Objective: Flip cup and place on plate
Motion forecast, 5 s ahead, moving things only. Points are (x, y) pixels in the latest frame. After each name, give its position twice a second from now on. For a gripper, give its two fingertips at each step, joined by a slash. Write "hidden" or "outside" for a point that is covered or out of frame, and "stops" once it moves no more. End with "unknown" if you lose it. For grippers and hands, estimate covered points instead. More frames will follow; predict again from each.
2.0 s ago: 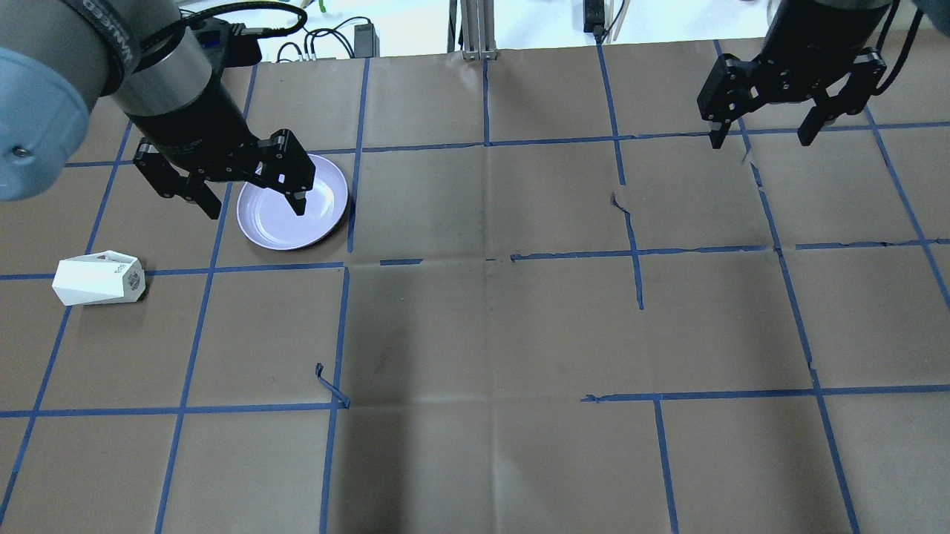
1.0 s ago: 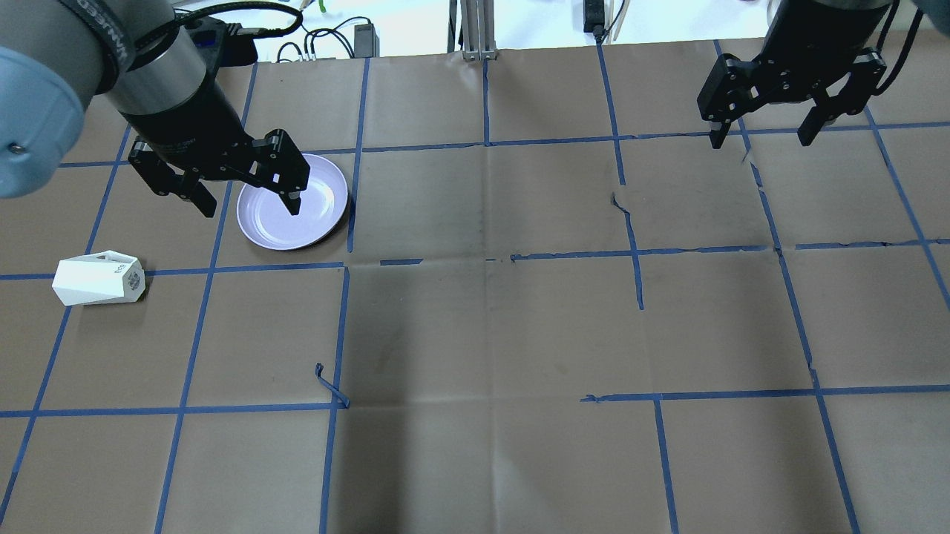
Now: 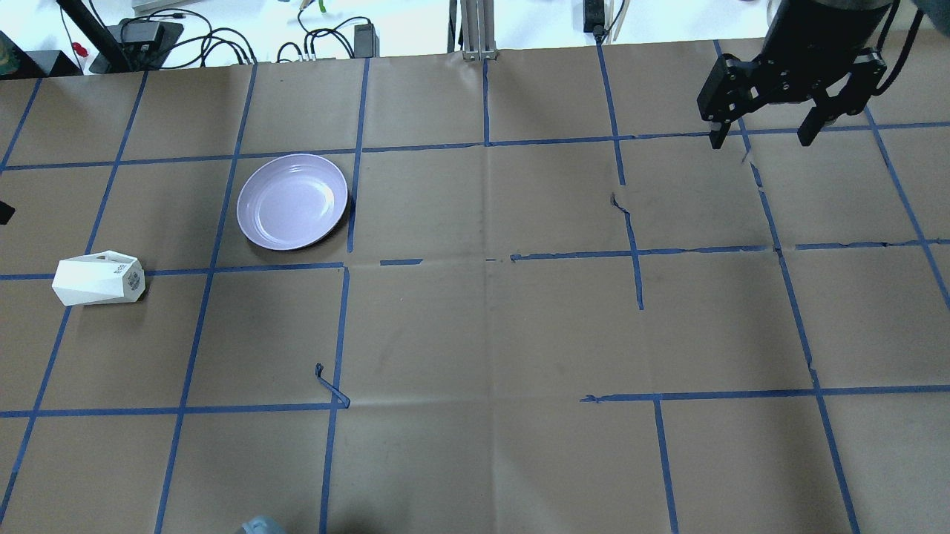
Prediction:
robot's left gripper: outside/(11, 213) outside outside (23, 252)/(33, 246) (48, 272)/(50, 259) (73, 278)/(64, 259) (82, 274)/(70, 253) (78, 274)/(67, 255) (83, 272)/(77, 262) (82, 269)/(79, 265) (76, 271)/(75, 270)

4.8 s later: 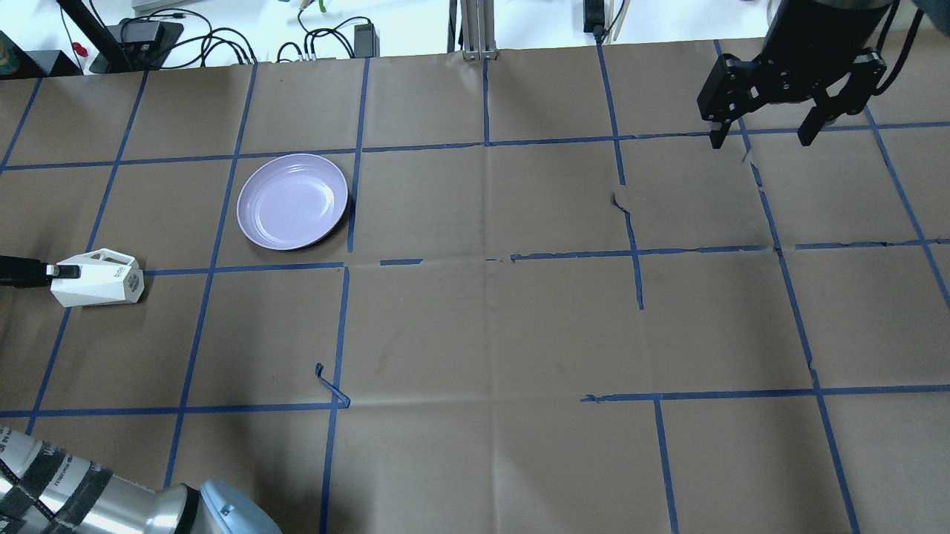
white faceted cup: (97, 279) (73, 268) (55, 251) (52, 215) (102, 189) (156, 165) (220, 144) (271, 170) (280, 182) stops
robot's left gripper: (79, 271)/(78, 270) (65, 264)/(63, 263) (33, 245)/(31, 244) (37, 206)/(37, 204) (99, 151)/(102, 150) (176, 130)/(181, 129) (245, 123)/(250, 123) (287, 151)/(292, 152) (293, 172)/(298, 173) (291, 175)/(301, 176) (287, 167)/(313, 171)

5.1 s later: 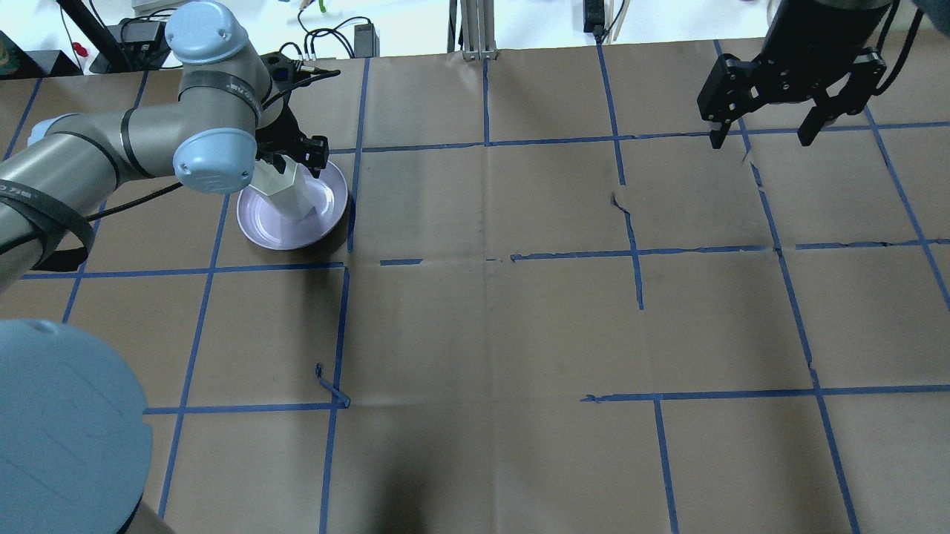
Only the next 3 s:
robot's left gripper: (281, 161)/(319, 165) (251, 135)/(307, 141) (245, 155)/(309, 156) (259, 169)/(329, 169) (231, 175)/(307, 176) (236, 178)/(310, 181) (239, 179)/(312, 181)

